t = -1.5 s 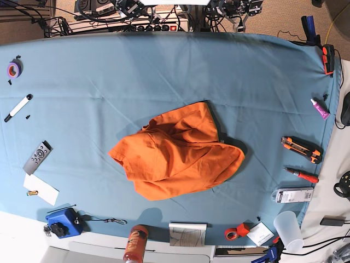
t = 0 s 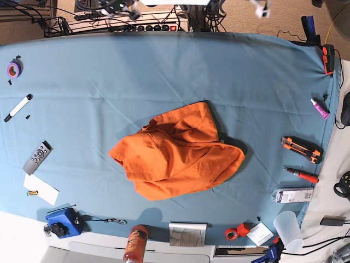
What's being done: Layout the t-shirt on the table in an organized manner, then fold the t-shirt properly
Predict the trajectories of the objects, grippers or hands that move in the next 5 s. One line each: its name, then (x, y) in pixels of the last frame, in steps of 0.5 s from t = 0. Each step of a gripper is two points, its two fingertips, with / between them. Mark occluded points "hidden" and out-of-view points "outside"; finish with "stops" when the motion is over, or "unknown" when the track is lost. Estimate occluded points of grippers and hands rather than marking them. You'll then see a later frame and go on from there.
orange t-shirt: (176, 155) (176, 155) (176, 155) (176, 155) (176, 155) (176, 155) (176, 155) (178, 156) (181, 158) (160, 160) (129, 146)
robot's left gripper: outside outside outside (262, 43)/(262, 43) (276, 96)/(268, 93) (271, 112)/(260, 107) (258, 117)/(247, 112) (258, 118)/(247, 113) (258, 118)/(247, 113) (258, 118)/(247, 113) (224, 107)/(206, 92)
robot's right gripper: outside outside outside (88, 40)/(88, 41) (91, 65)/(79, 73) (113, 103)/(99, 108) (144, 114)/(132, 117) (165, 120)/(154, 125) (162, 138)/(160, 139) (104, 148)/(102, 148) (69, 121)/(67, 121)

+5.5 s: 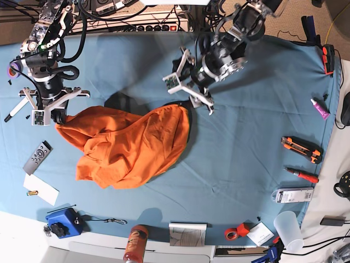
orange t-shirt: (129, 145) (129, 145) (128, 146) (134, 152) (191, 168) (241, 167) (221, 163) (203, 159) (172, 147) (171, 140) (164, 137)
robot's left gripper: (179, 109)/(170, 90) (175, 124)/(168, 110) (179, 125)/(178, 124) (209, 187)/(208, 186) (278, 236)/(276, 236) (328, 244)/(327, 244) (293, 236)/(291, 235) (200, 188)/(199, 186) (84, 159)/(83, 157) (102, 181)/(92, 167) (173, 208)/(160, 199)
robot's right gripper: (67, 117)/(64, 117) (66, 114)/(64, 114) (65, 115)/(63, 115) (62, 114)/(60, 114) (99, 122)/(97, 122) (161, 162)/(159, 163) (145, 170)/(136, 171) (83, 160)/(75, 159) (33, 127)/(26, 124) (33, 126)/(26, 123) (78, 120)/(72, 121)

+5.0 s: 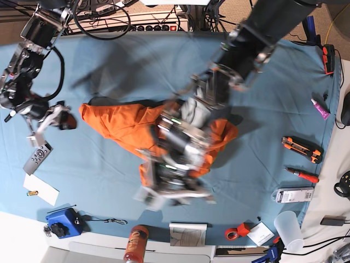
orange t-shirt: (164, 137) (164, 137) (165, 138) (167, 141) (160, 147) (139, 142) (130, 141) (127, 141) (127, 141) (120, 151) (161, 215)
robot's left gripper: (173, 208)/(160, 199) (266, 197)/(254, 190) (277, 194)/(265, 187) (277, 194)/(265, 187) (272, 172)/(260, 166) (223, 126)/(213, 116) (206, 143)/(193, 132) (204, 158)/(193, 145) (206, 148)/(199, 139) (222, 183)/(221, 182) outside
robot's right gripper: (78, 120)/(72, 121) (118, 86)/(113, 87) (137, 99)/(131, 99) (142, 115)/(139, 115) (109, 141)/(108, 141) (65, 134)/(64, 134) (55, 142)/(54, 142) (55, 142)/(54, 142) (55, 142)/(54, 142) (44, 162)/(43, 162) (64, 246)/(63, 246)

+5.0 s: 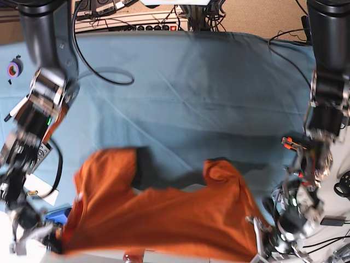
orange t-shirt: (161, 215) (169, 205) (176, 195) (174, 170) (172, 151) (172, 144) (174, 140) (177, 136) (178, 133) stops
robot's left gripper: outside outside (267, 200)/(266, 199) (268, 132)/(267, 132) (258, 100)/(257, 100) (262, 96)/(262, 95) (286, 94)/(285, 94) (281, 92)/(280, 92) (278, 95)/(266, 89) (283, 107)/(271, 102) (283, 107)/(271, 102)
robot's right gripper: (64, 246)/(63, 246) (75, 248)/(74, 248) (87, 197)/(87, 197) (86, 137)/(86, 137) (87, 97)/(86, 97) (90, 78)/(89, 78) (90, 77)/(90, 77) (95, 87)/(89, 89) (73, 126)/(64, 130) (110, 128)/(101, 136) (111, 128)/(107, 131)

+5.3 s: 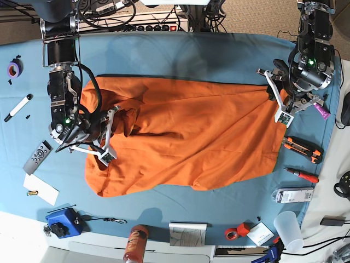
orange t-shirt: (178, 133) (177, 130) (175, 127) (174, 124) (174, 124) (174, 124) (172, 122) (167, 118) (164, 116) stops
robot's left gripper: (283, 107)/(271, 102) (283, 108)/(271, 102) (283, 108)/(271, 102) (274, 91)/(262, 85) (273, 96)/(263, 86) (272, 89)/(266, 83) (279, 82)/(278, 81) (279, 63)/(278, 62) (278, 58)/(277, 57) (276, 75)/(267, 68) (274, 81)/(268, 71)
robot's right gripper: (109, 128)/(109, 129) (100, 121)/(100, 122) (81, 76)/(80, 76) (85, 65)/(84, 65) (85, 65)/(84, 65) (85, 65)/(84, 65) (86, 65)/(85, 65) (79, 48)/(79, 49) (74, 48)/(73, 48) (80, 47)/(79, 47) (80, 47)/(79, 47)

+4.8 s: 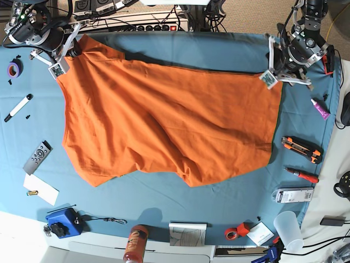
orange t-shirt: (164, 116) (164, 116) (169, 113) (173, 110) (172, 108) stops
robot's left gripper: (278, 81)/(270, 73) (268, 81)/(264, 71) (286, 90)/(285, 89) (287, 58)/(286, 58) (300, 69)/(288, 61) (315, 71)/(300, 63) (285, 133)/(270, 125) (275, 170)/(263, 161) (264, 169)/(254, 162) (257, 154)/(256, 153) (244, 162)/(243, 161)
robot's right gripper: (80, 47)/(79, 47) (80, 47)/(79, 47) (81, 49)/(80, 49) (81, 52)/(81, 52) (82, 46)/(77, 49) (70, 65)/(60, 70) (54, 125)/(44, 128) (79, 148)/(71, 148) (83, 144)/(75, 144) stops

